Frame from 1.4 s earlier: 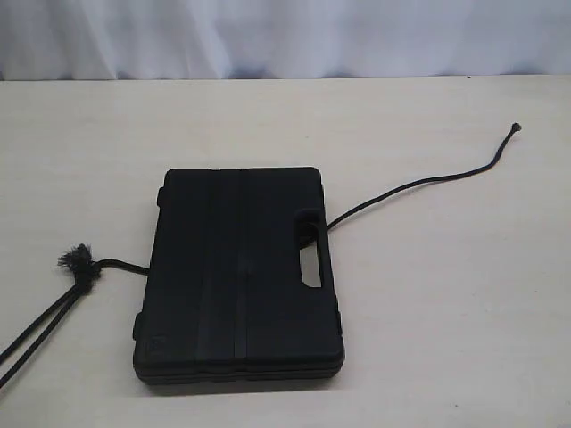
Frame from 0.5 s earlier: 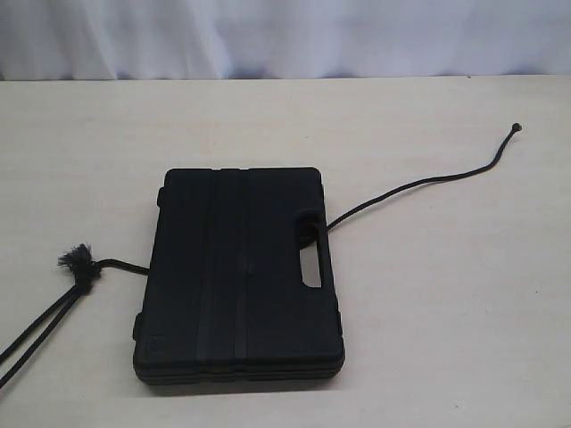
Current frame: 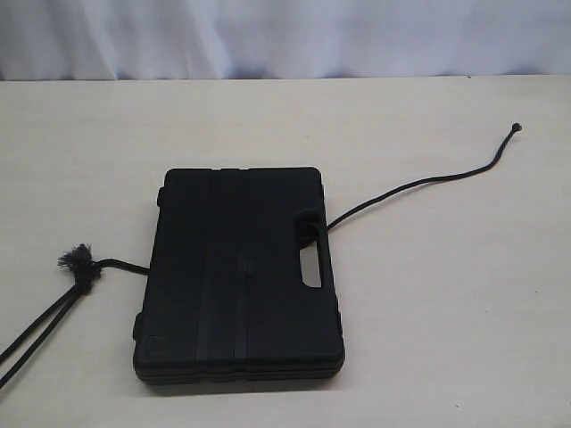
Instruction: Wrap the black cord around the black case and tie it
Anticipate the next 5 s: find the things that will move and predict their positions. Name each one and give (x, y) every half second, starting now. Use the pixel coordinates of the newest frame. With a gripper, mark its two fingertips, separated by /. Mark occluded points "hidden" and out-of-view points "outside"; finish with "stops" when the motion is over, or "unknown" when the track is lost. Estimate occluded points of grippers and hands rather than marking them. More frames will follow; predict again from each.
black plastic case: (240, 274) (240, 274) (240, 274) (240, 274) (247, 282) (255, 284) (328, 216) (375, 175) (363, 181) (368, 176) (379, 173)
black cord: (250, 256) (250, 256) (250, 256) (250, 256) (250, 257) (250, 259) (250, 259) (250, 262) (250, 268) stops
robot's left gripper: outside outside outside outside (79, 129)/(110, 157) (91, 130)/(121, 158) (100, 130)/(128, 159) (188, 177)/(201, 194) (242, 181)/(242, 181) (242, 180)/(242, 180) (206, 139)/(206, 139)
robot's right gripper: outside (480, 68)/(484, 69) (451, 156)/(454, 156) (308, 216)/(344, 200) (300, 255)/(335, 241) (305, 239)/(317, 235) (361, 146)/(379, 145) (381, 101)/(402, 98) (345, 104)/(365, 95) (320, 117)/(341, 105) (340, 104)/(361, 91)

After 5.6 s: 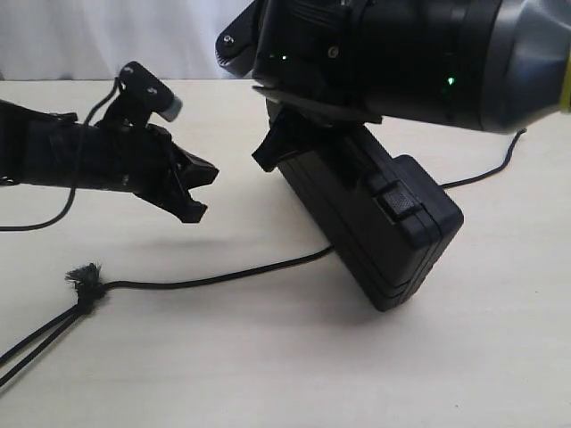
black plastic case: (363, 187) (362, 187) (353, 202) (328, 212) (300, 213) (300, 213) (300, 213) (299, 213) stops
robot's left gripper: (216, 171)/(216, 171) (194, 144)/(194, 144) (255, 207)/(255, 207) stops
robot's right gripper: (326, 120)/(346, 104) (332, 117)/(352, 101) (306, 130)/(325, 115) (288, 150)/(320, 127) (270, 161)/(309, 129) (320, 139)/(366, 104) (354, 232)/(386, 207) (414, 179)/(422, 170) (362, 55)/(367, 49) outside (562, 205)/(565, 202)

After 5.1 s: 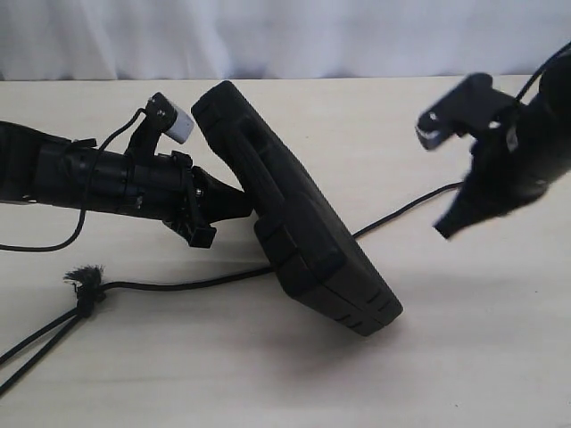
black plastic case: (295, 215) (295, 215) (295, 215) (295, 215) (294, 215) (308, 200) (343, 174) (364, 164) (384, 154) (391, 150) (388, 150)
black cord: (257, 272) (257, 272) (257, 272) (257, 272) (257, 272) (261, 264) (268, 248) (273, 238) (279, 229) (283, 228) (285, 232)
robot's left gripper: (253, 204)/(254, 205) (253, 204)/(254, 205) (253, 204)/(254, 205) (253, 204)/(254, 205) (253, 204)/(254, 205) (255, 205)/(255, 205) (250, 176)/(271, 188) (182, 250)/(192, 285) (170, 243)/(170, 252) (179, 229)/(170, 233) (170, 251)/(161, 257)
robot's right gripper: (469, 202)/(472, 199) (419, 132)/(423, 129) (384, 303)/(387, 298) (351, 353)/(410, 266) (292, 321)/(357, 245) (302, 264)/(347, 226) (367, 206)/(418, 188) (378, 199)/(429, 182) stops

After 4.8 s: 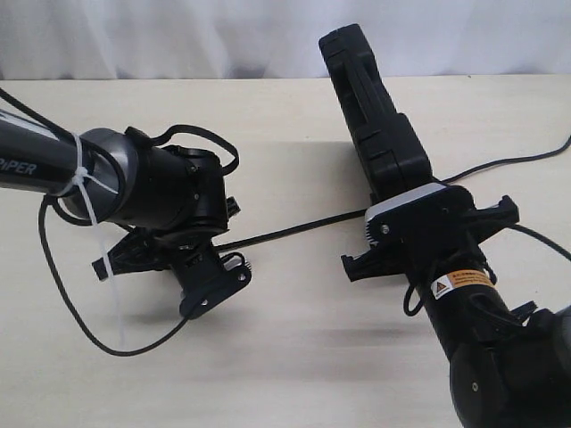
black cord: (285, 232) (285, 232) (285, 233) (291, 239) (299, 248) (299, 248) (299, 248) (300, 246) (305, 238) stops
robot's left gripper: (171, 249)/(162, 254) (170, 252)/(161, 257) (169, 252)/(161, 257) (178, 258)/(170, 264) (204, 236)/(184, 271) (159, 168)/(188, 199) (183, 249)/(223, 247) (180, 264)/(218, 254) (198, 226)/(227, 242) (186, 200)/(223, 206) (181, 238)/(218, 231)

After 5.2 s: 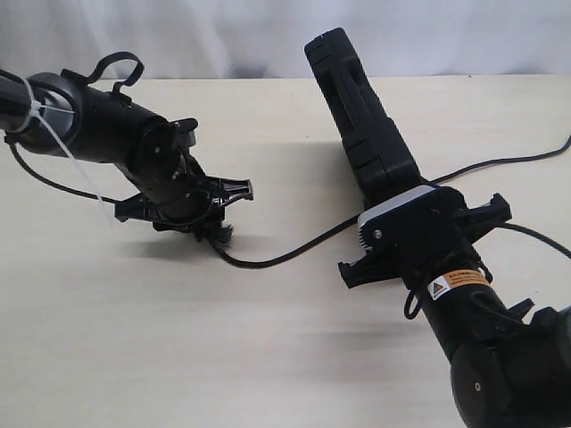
black plastic case: (379, 154) (380, 153) (376, 153) (351, 154) (326, 169) (320, 173) (308, 182) stops
black cord: (307, 235) (317, 211) (325, 190) (323, 180) (331, 174) (335, 176) (337, 181) stops
robot's left gripper: (192, 229)/(224, 223) (215, 194)/(222, 198) (203, 169)/(210, 176) (234, 183)/(239, 193) (244, 174)/(249, 183) (251, 164)/(256, 174) (249, 168)/(255, 177) stops
robot's right gripper: (367, 209)/(415, 187) (366, 209)/(414, 188) (367, 201)/(416, 182) (342, 204)/(387, 181) (334, 225)/(372, 191) (335, 232)/(375, 195) (330, 271)/(385, 227) (369, 115)/(434, 107) (421, 46)/(477, 49) (377, 106)/(428, 105) (355, 138)/(404, 132)

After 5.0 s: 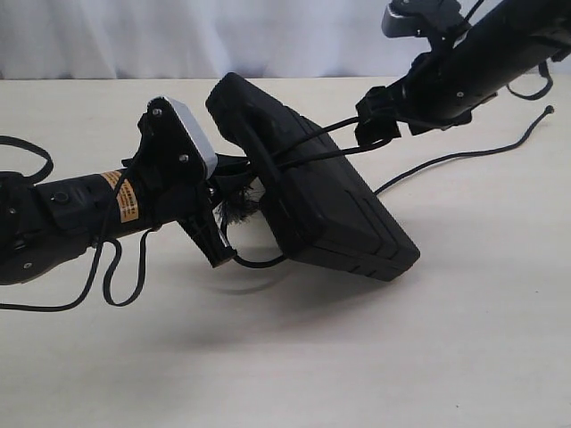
black plastic case: (306, 183) (306, 183) (299, 200) (292, 218) (289, 225) stops
black cord: (335, 181) (335, 181) (339, 174) (342, 167) (344, 164) (344, 164) (347, 165) (352, 171) (357, 179) (358, 182) (353, 179)
robot's left gripper: (248, 168)/(254, 178) (247, 167)/(253, 177) (195, 124)/(235, 161) (231, 143)/(258, 194) (257, 150)/(282, 196) (275, 165)/(283, 177) (277, 169)/(281, 174) (278, 168)/(281, 173) (291, 184)/(293, 190) stops
robot's right gripper: (355, 138)/(404, 132) (367, 135)/(370, 135) (371, 100)/(375, 100) (368, 79)/(371, 79) (368, 79)/(371, 79) (367, 77)/(372, 78) (379, 42)/(422, 52) (526, 97)/outside (510, 139)/(546, 146) (489, 145)/(518, 156) (499, 148)/(503, 148)

